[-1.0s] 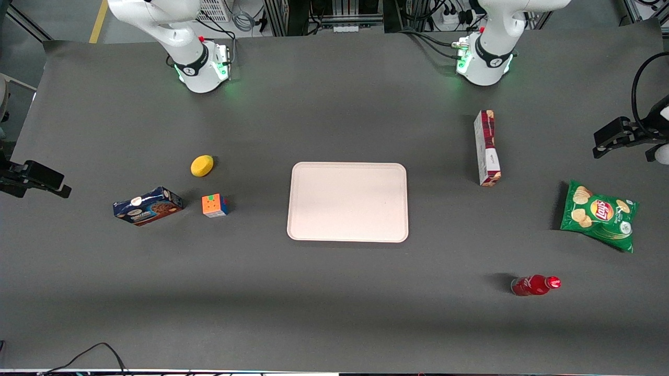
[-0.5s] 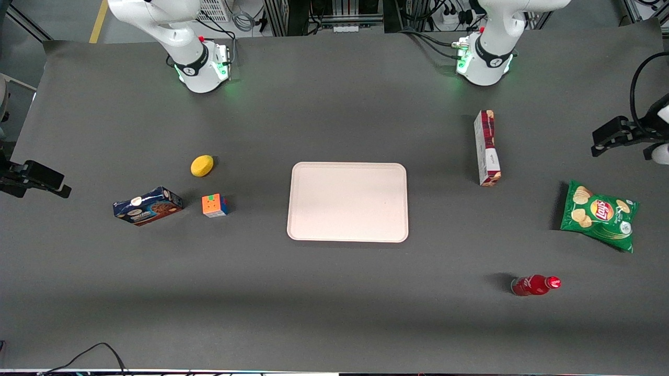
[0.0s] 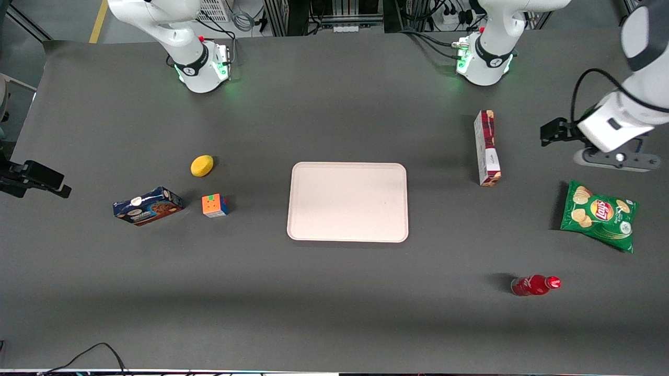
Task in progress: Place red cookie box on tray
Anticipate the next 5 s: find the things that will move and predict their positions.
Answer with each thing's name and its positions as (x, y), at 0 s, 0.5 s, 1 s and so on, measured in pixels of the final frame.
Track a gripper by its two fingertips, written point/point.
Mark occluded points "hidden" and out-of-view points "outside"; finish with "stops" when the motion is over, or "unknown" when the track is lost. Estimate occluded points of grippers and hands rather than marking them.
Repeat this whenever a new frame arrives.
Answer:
red cookie box: (487, 148) (487, 148) (487, 148) (487, 148) (487, 148) (487, 148) (487, 148) (489, 149) (496, 150) (513, 153) (458, 166)
right gripper: (541, 141)/(556, 139) (512, 139)/(528, 138) (494, 140)/(512, 139) (478, 141)/(496, 141) (474, 145)/(492, 145) (473, 145)/(491, 145) (477, 146)/(490, 146) (479, 147)/(492, 147) (487, 148)/(500, 148) (502, 149)/(516, 149) (449, 164)/(462, 164)

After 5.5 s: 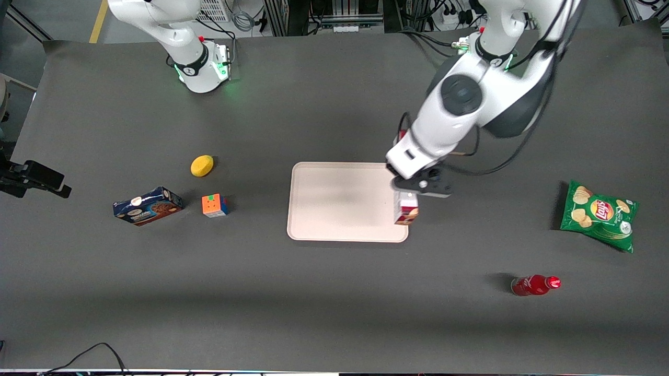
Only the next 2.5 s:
red cookie box: (406, 178) (390, 189) (394, 195) stops
right gripper: (397, 179)/(411, 179) (383, 192)/(396, 192) (387, 197)/(399, 197) (387, 198)/(401, 198) (383, 199)/(404, 199) (406, 207)/(425, 207)

